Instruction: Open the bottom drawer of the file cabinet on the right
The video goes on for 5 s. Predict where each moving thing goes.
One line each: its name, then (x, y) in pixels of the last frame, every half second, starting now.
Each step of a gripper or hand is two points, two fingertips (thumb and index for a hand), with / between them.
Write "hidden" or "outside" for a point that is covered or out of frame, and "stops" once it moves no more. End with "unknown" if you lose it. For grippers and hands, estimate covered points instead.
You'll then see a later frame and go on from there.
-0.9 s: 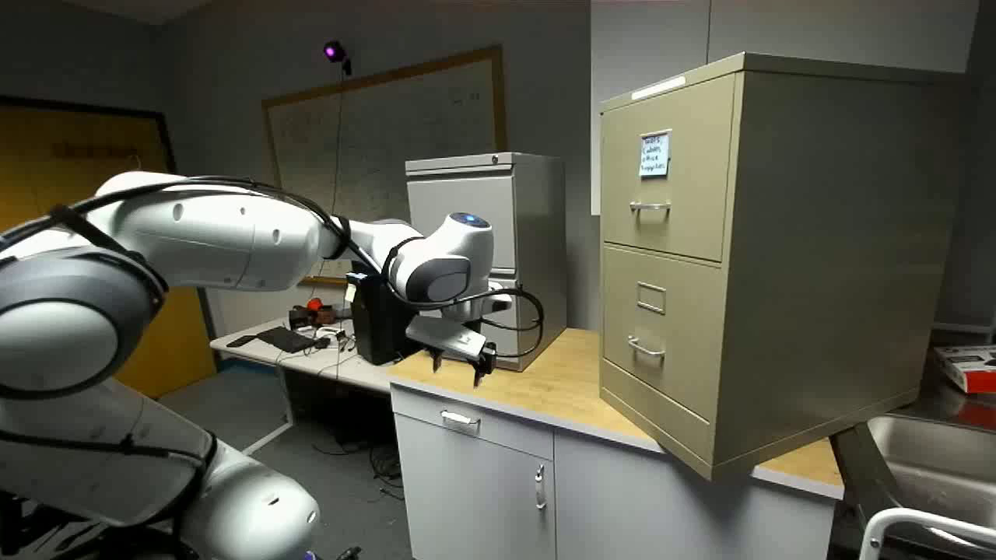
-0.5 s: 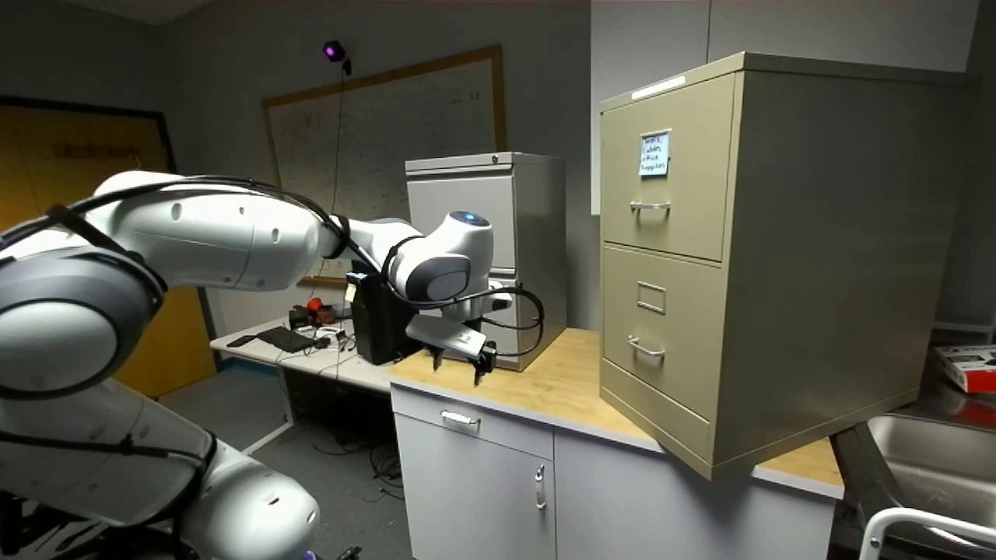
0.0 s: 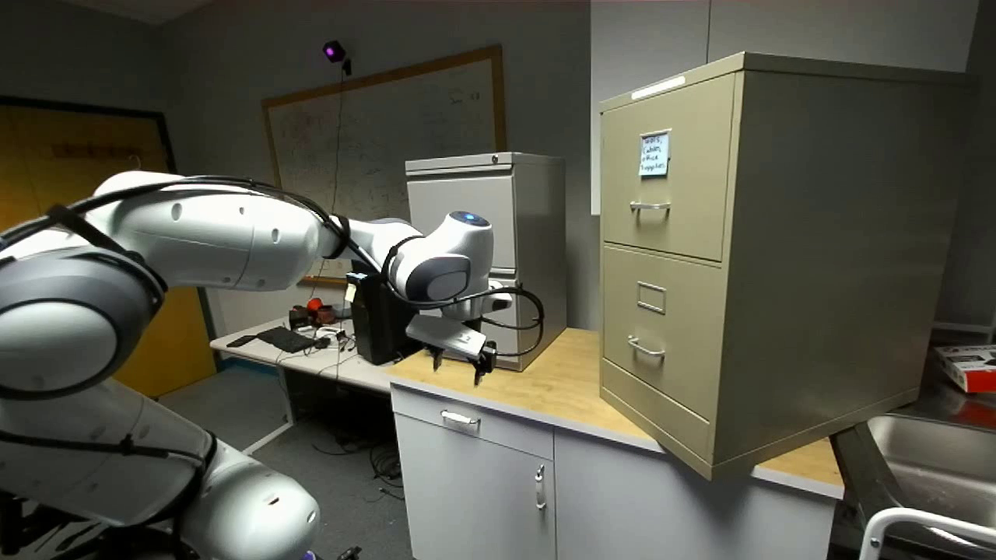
human hand: outside outside outside (50, 451)/(45, 468) (49, 451)/(44, 468) (50, 450)/(45, 467) (51, 449)/(47, 466) (51, 448)/(47, 465) (51, 447)/(47, 464) (43, 450)/(39, 467) (26, 457)/(23, 474)
gripper: (477, 381)/(440, 367) (489, 381)/(452, 366) (527, 331)/(494, 311) (566, 282)/(539, 259) (613, 294)/(590, 268) (644, 335)/(623, 305) (654, 357)/(634, 326) (662, 367)/(641, 338) (666, 381)/(647, 351) (658, 367)/(648, 356) (659, 366)/(652, 359)

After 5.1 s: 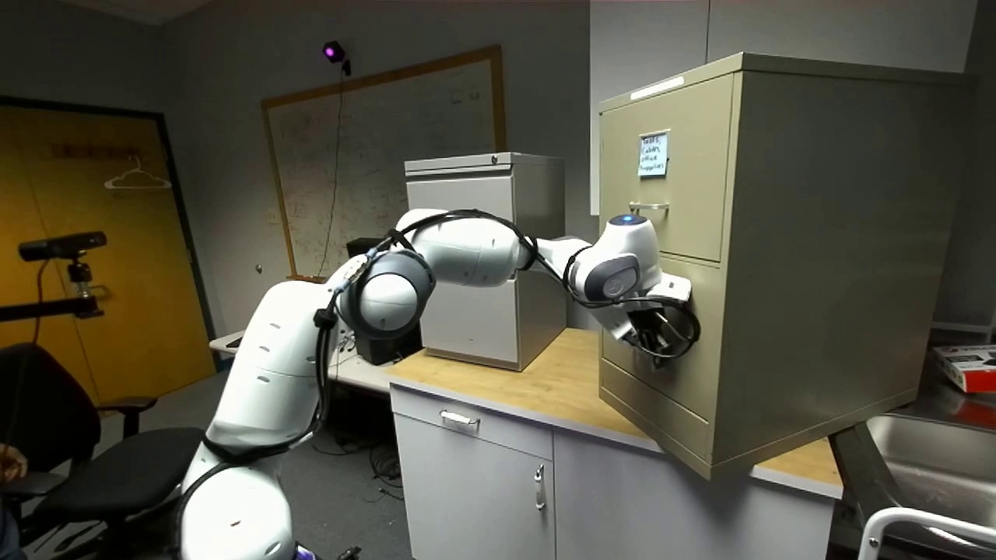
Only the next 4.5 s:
beige metal file drawer: (660, 330) (660, 330) (655, 333) (643, 340) (629, 346) (623, 349) (617, 352) (612, 354) (606, 357) (603, 359)
gripper: (659, 366)/(653, 360) (659, 367)/(655, 361) (653, 367)/(649, 361) (622, 372)/(619, 366) (593, 380)/(589, 373) (577, 384)/(574, 377) (574, 385)/(570, 378) (560, 389)/(557, 382) (547, 394)/(544, 383) (543, 404)/(525, 372)

